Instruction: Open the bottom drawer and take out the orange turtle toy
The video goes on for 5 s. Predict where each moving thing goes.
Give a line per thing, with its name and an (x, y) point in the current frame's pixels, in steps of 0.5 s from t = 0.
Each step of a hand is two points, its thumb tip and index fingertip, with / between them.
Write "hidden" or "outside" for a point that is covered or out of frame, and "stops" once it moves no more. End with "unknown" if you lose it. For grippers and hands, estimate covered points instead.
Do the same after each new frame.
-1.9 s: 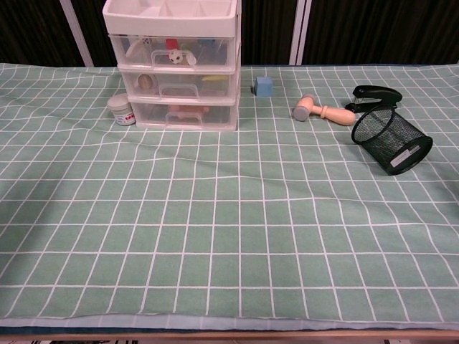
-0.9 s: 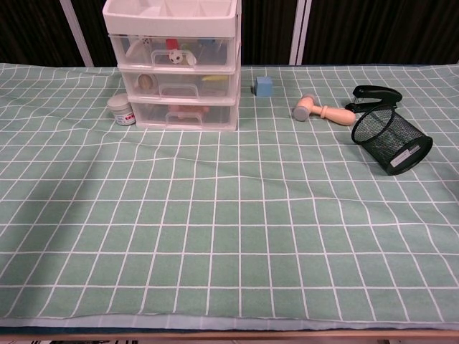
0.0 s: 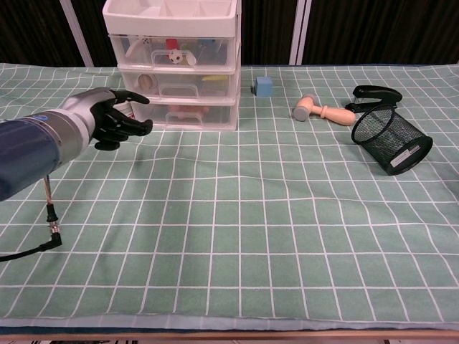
clear plastic drawer: (185, 107) (185, 107) (185, 107) (185, 107) (185, 107) (186, 107) (189, 108) (190, 112) (190, 115) (190, 118) (191, 120)
orange turtle toy: (189, 110) (189, 110) (189, 110) (189, 110) (189, 110) (189, 110) (192, 111) (192, 114) (191, 117) (192, 120) (193, 123)
five-fingered robot hand: (148, 102)/(150, 123) (170, 114)/(175, 129) (185, 118)/(193, 128) (189, 123)/(198, 129) (191, 121)/(201, 127) (196, 120)/(207, 126) (201, 121)/(211, 128) (202, 126)/(210, 133) (202, 131)/(207, 139) (203, 135)/(202, 143) (203, 124)/(201, 135)

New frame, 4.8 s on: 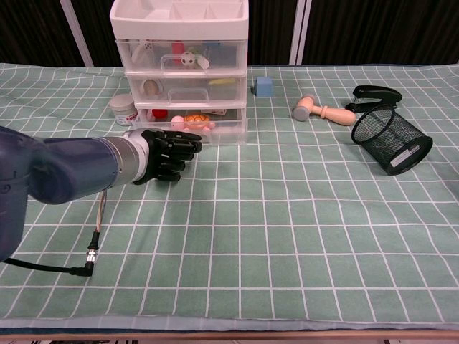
clear plastic drawer: (191, 120) (191, 120) (191, 120) (190, 126) (192, 140) (187, 149) stops
orange turtle toy: (193, 123) (193, 123) (193, 123) (192, 127) (193, 143) (189, 151) (189, 151) (189, 151) (189, 151) (189, 151) (185, 153)
small white box: (214, 108) (214, 108) (214, 108) (213, 112) (212, 123) (213, 130) stops
small red cap: (159, 112) hidden hidden hidden (157, 129) (153, 135) stops
five-fingered robot hand: (200, 138)/(199, 145) (207, 103)/(204, 119) (193, 120)/(185, 138) (187, 134)/(180, 148) (188, 151)/(178, 160) (182, 160)/(171, 171) (207, 132)/(191, 161) (214, 120)/(182, 142) (212, 132)/(178, 152) (211, 140)/(177, 157) (203, 146)/(175, 159)

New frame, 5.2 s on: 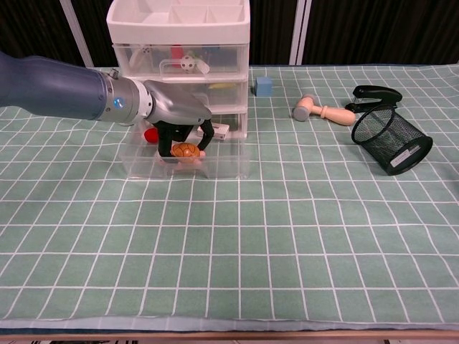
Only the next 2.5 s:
orange turtle toy: (184, 153) (195, 140) (216, 130) (202, 195) (157, 226) (145, 240)
five-fingered robot hand: (200, 148)/(174, 160) (211, 133)/(189, 147) (235, 121)/(209, 138) (224, 187)/(191, 203) (179, 218)/(145, 235) (179, 193)/(125, 224)

